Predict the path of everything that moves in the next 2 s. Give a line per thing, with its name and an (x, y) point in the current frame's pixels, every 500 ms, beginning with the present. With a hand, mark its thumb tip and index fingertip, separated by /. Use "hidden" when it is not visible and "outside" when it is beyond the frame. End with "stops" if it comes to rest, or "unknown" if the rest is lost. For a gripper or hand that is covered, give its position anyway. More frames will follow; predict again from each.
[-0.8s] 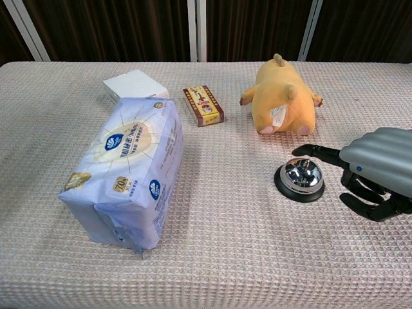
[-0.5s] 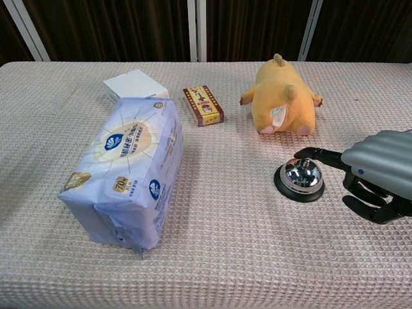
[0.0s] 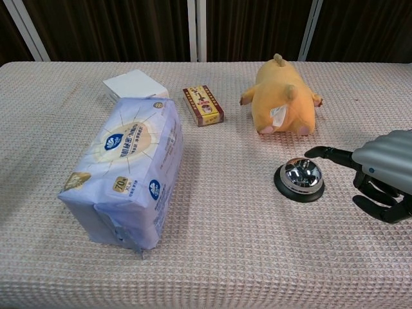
robot hand: (353, 198)/(305, 155) (356, 205)/(306, 159) (354, 206)/(304, 160) (354, 205)/(304, 160) (369, 186)/(322, 133)

